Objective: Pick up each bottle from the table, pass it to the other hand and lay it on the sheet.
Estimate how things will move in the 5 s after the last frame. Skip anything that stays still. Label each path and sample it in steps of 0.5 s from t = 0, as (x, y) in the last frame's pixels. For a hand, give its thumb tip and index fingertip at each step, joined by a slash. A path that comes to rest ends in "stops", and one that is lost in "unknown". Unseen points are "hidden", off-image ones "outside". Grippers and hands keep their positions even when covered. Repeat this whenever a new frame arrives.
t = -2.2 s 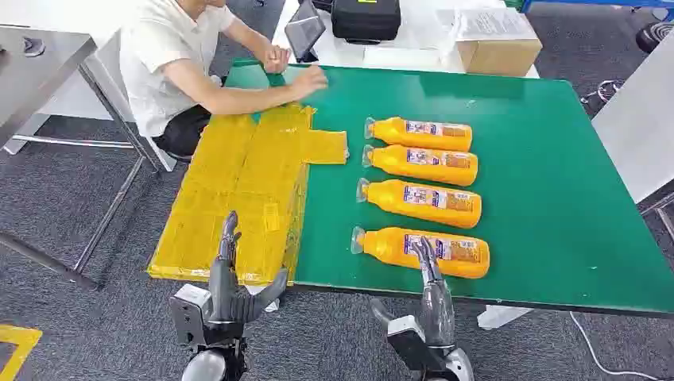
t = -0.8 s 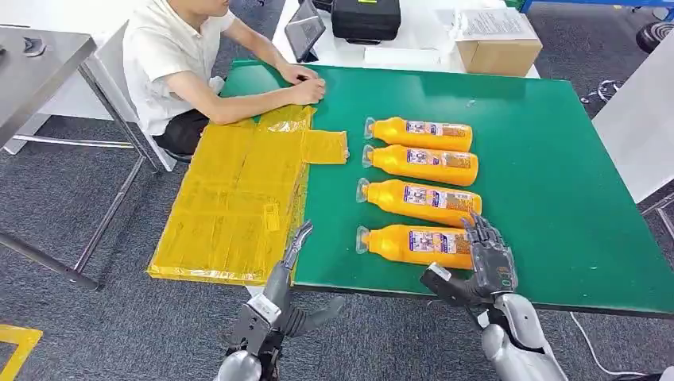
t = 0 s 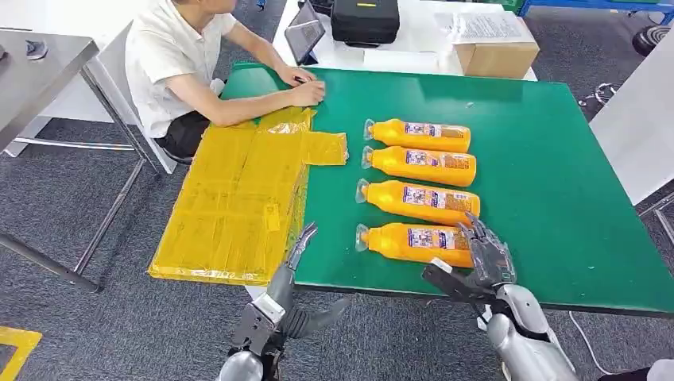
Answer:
orange detergent bottle: (424, 244) (425, 237) (411, 239) (379, 239) (335, 248) (298, 256) (289, 252) (284, 242) (266, 232) (252, 223) (256, 225)
left robot hand: (349, 300)/(315, 223) (347, 301)/(314, 222) (330, 286)/(294, 220) (315, 280)/(285, 231) (327, 291)/(298, 238) (329, 289)/(299, 232) (318, 274)/(295, 221) (301, 263)/(285, 218) (280, 257)/(263, 209) (266, 253)/(250, 202) (277, 258)/(270, 200)
right robot hand: (438, 267)/(460, 223) (443, 262)/(460, 222) (435, 269)/(447, 228) (403, 276)/(415, 231) (364, 288)/(372, 239) (330, 302)/(337, 250) (317, 315)/(330, 260) (332, 319)/(355, 259) (363, 294)/(404, 240) (388, 274)/(443, 224) (387, 273)/(443, 223)
human hand on the left: (319, 83)/(325, 91) (318, 85)/(324, 92) (314, 80)/(322, 88) (307, 61)/(316, 68) (299, 51)/(309, 55) (293, 47)/(304, 49) (290, 48)/(301, 55) (288, 52)/(300, 62) (293, 52)/(304, 61) (302, 61)/(313, 68) (327, 100)/(338, 108)
human hand on the right: (295, 83)/(314, 81) (294, 83)/(312, 83) (295, 81)/(315, 79) (301, 76)/(313, 82) (289, 60)/(300, 77) (279, 49)/(292, 70) (282, 53)/(294, 75) (289, 59)/(298, 80) (290, 63)/(297, 81) (292, 66)/(298, 82) (296, 69)/(304, 82)

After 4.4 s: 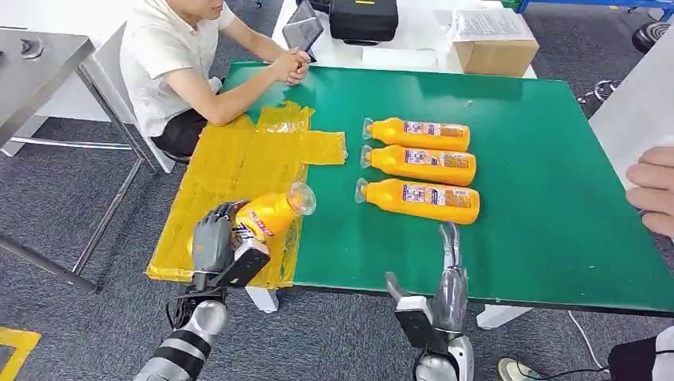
orange detergent bottle: (251, 223) (255, 225) (259, 227) (261, 222) (261, 223) (260, 199) (275, 112) stops
orange detergent bottle: (422, 202) (422, 202) (422, 202) (424, 217) (427, 239) (425, 237) (425, 233) (425, 231) (425, 229) (424, 225) (404, 224)
left robot hand: (263, 253)/(245, 202) (275, 257)/(266, 200) (286, 261)/(287, 199) (302, 252)/(291, 180) (349, 271)/(318, 185) (367, 286)/(333, 195) (375, 288)/(344, 195) (377, 288)/(346, 194) (379, 288)/(349, 194) (357, 278)/(322, 196) (318, 269)/(281, 206)
right robot hand: (389, 275)/(443, 224) (387, 273)/(443, 223) (386, 271)/(442, 222) (378, 279)/(421, 226) (431, 285)/(448, 230) (459, 272)/(480, 222) (459, 260)/(476, 209) (456, 257)/(473, 209) (453, 254)/(469, 209) (443, 257)/(462, 216) (415, 266)/(438, 228)
human hand on the left: (297, 53)/(307, 60) (322, 92)/(333, 100) (348, 132)/(358, 141) (368, 197)/(372, 208) (353, 210)/(348, 225) (282, 195)/(268, 210) (297, 105)/(290, 117) (304, 121)/(300, 131) (311, 136)/(310, 145) (314, 144)/(316, 153) (314, 143)/(315, 151)
human hand on the right: (291, 65)/(297, 82) (295, 68)/(303, 82) (299, 71)/(308, 81) (299, 76)/(307, 85) (299, 76)/(308, 85) (296, 76)/(306, 86) (293, 75)/(303, 88) stops

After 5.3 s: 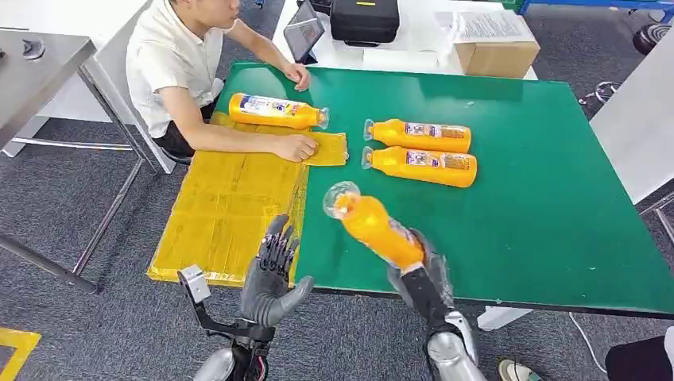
orange detergent bottle: (379, 229) (329, 248) (304, 254) (298, 252) (278, 245) (247, 235) (247, 229) (251, 229) (256, 229) (260, 223) (264, 215)
orange detergent bottle: (422, 164) (422, 164) (422, 164) (424, 212) (425, 242) stops
left robot hand: (311, 279)/(285, 216) (317, 278)/(291, 211) (318, 275)/(292, 208) (319, 271)/(292, 209) (302, 258)/(267, 210) (273, 240)/(223, 208) (261, 254)/(260, 203) (265, 254)/(270, 204) (273, 255)/(284, 200) (281, 251)/(281, 189) (288, 243)/(267, 173)
right robot hand: (391, 270)/(413, 229) (348, 286)/(358, 240) (324, 293)/(332, 245) (319, 297)/(327, 248) (320, 302)/(335, 248) (322, 309)/(350, 247) (358, 281)/(399, 225) (353, 283)/(393, 227) (352, 284)/(392, 227) (365, 285)/(401, 229) (387, 287)/(417, 232)
human hand on the left: (315, 142)/(315, 150) (314, 141)/(314, 150) (352, 147)/(352, 161) (373, 196)/(369, 216) (362, 197)/(358, 214) (349, 148)/(350, 159) (345, 149)/(347, 162) (348, 150)/(349, 163) (348, 150)/(349, 163) (332, 158)/(331, 171) (304, 170)/(299, 184)

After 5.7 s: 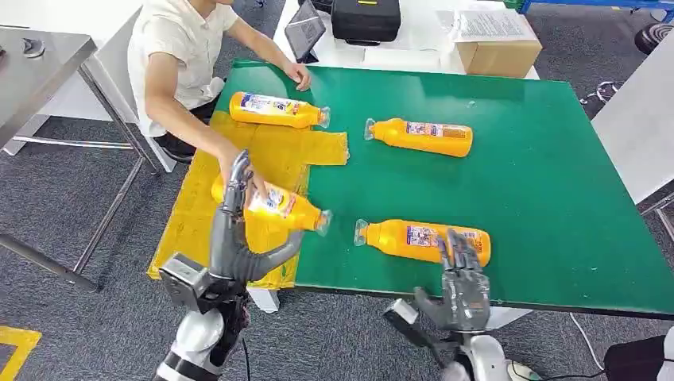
orange detergent bottle: (269, 203) (269, 172) (269, 141) (270, 135) stops
orange detergent bottle: (425, 242) (425, 242) (425, 241) (424, 239) (423, 237) (422, 233) (419, 225) (408, 208) (383, 202) (301, 237) (278, 246)
orange detergent bottle: (421, 136) (421, 136) (421, 136) (421, 136) (421, 136) (418, 139) (418, 139) (419, 138) (421, 137) (423, 139) (413, 199)
left robot hand: (299, 232)/(246, 152) (287, 233)/(232, 161) (274, 233)/(218, 170) (276, 234)/(220, 171) (283, 233)/(226, 169) (289, 231)/(235, 165) (291, 233)/(240, 169) (289, 256)/(249, 203) (291, 275)/(260, 230) (315, 282)/(280, 230) (316, 273)/(283, 213)
right robot hand: (417, 289)/(439, 237) (435, 281)/(454, 229) (453, 273)/(470, 221) (452, 267)/(468, 215) (446, 261)/(462, 212) (444, 255)/(457, 213) (439, 251)/(453, 209) (419, 243)/(444, 204) (391, 244)/(419, 204) (334, 278)/(336, 231) (314, 287)/(311, 238)
human hand on the left: (265, 187)/(254, 202) (277, 179)/(269, 193) (289, 170)/(284, 185) (303, 175)/(299, 188) (315, 181)/(310, 193) (315, 184)/(309, 195) (321, 180)/(315, 190) (352, 144)/(345, 158) (377, 117)/(371, 132) (382, 126)/(375, 137) (369, 185)/(359, 198)

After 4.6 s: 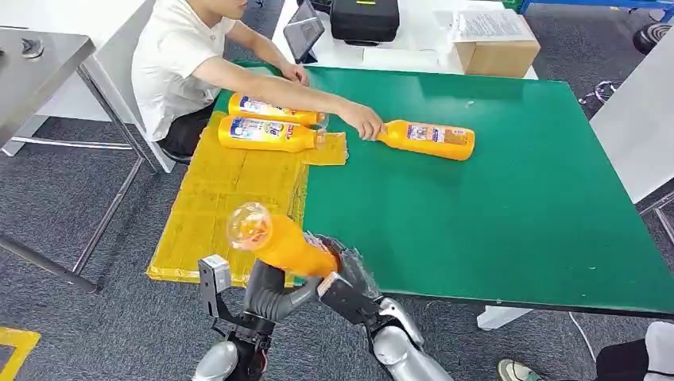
orange detergent bottle: (284, 244) (276, 246) (264, 245) (246, 231) (208, 205) (233, 204) (252, 219) (266, 235) (268, 230) stops
orange detergent bottle: (423, 139) (411, 214) (419, 236) (422, 240) stops
left robot hand: (320, 283)/(284, 229) (315, 270)/(282, 209) (301, 262)/(277, 213) (286, 244)/(248, 205) (252, 213)/(196, 191) (259, 221)/(211, 188) (263, 239)/(244, 198) (264, 256)/(274, 210) (270, 253)/(281, 197) (286, 260)/(295, 197) (303, 270)/(310, 199)
right robot hand: (322, 285)/(319, 236) (312, 287)/(309, 239) (295, 292)/(291, 234) (289, 300)/(285, 234) (324, 285)/(348, 223) (359, 262)/(405, 207) (367, 258)/(403, 203) (371, 257)/(390, 200) (370, 254)/(386, 200) (359, 257)/(384, 202) (345, 261)/(382, 205)
human hand on the left: (383, 127)/(376, 138) (365, 200)/(355, 213) (373, 226)/(358, 240) (375, 184)/(370, 195) (362, 105)/(375, 108) (359, 99)/(372, 104) stops

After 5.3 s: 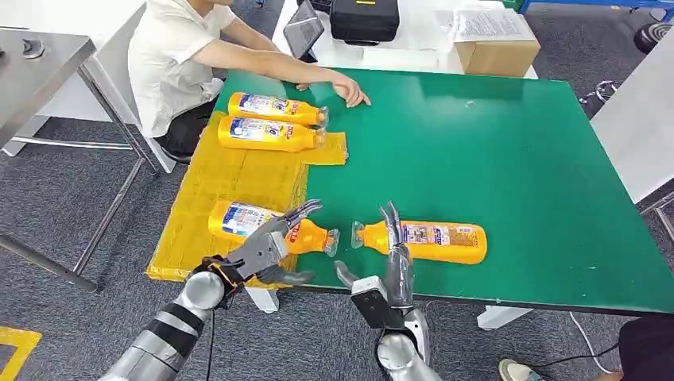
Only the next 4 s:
orange detergent bottle: (270, 228) (270, 228) (263, 203) (264, 164) stops
orange detergent bottle: (422, 240) (422, 240) (422, 240) (422, 240) (422, 240) (421, 238) (420, 233) (419, 227) (414, 223)
left robot hand: (314, 276)/(319, 201) (310, 278)/(313, 197) (266, 258)/(217, 183) (240, 252)/(174, 186) (245, 246)/(180, 179) (252, 243)/(190, 174) (256, 241)/(196, 173) (260, 242)/(205, 175) (264, 246)/(215, 182)
right robot hand: (337, 263)/(381, 207) (343, 268)/(386, 215) (405, 280)/(423, 231) (473, 279)/(490, 226) (464, 267)/(477, 214) (453, 262)/(467, 209) (451, 256)/(466, 210) (450, 252)/(463, 214) (441, 255)/(459, 219)
human hand on the left: (358, 99)/(371, 104) (321, 144)/(312, 161) (246, 180)/(236, 197) (246, 158)/(234, 170) (244, 70)/(243, 81) (233, 53)/(235, 62) (231, 59)/(234, 68) stops

